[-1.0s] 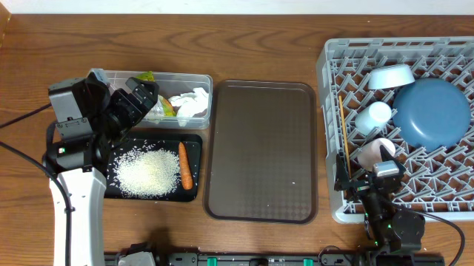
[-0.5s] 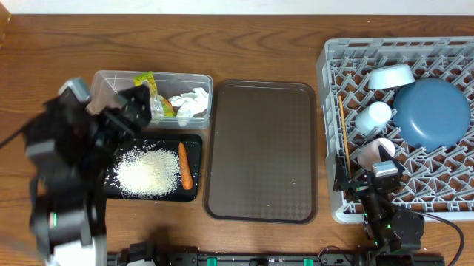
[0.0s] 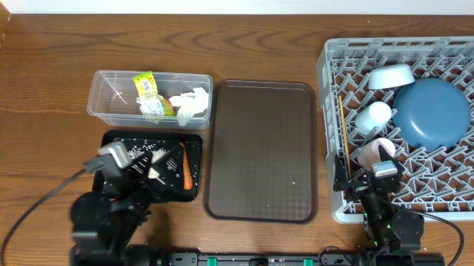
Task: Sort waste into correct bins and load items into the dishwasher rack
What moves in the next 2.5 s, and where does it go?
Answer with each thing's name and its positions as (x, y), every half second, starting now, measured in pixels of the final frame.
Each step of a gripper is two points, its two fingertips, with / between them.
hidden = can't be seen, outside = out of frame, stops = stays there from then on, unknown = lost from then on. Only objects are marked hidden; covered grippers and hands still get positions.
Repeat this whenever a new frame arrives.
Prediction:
robot's left gripper: (151, 149)/(181, 146) (153, 142)/(182, 144) (153, 150)/(185, 152) (148, 149)/(186, 155) stops

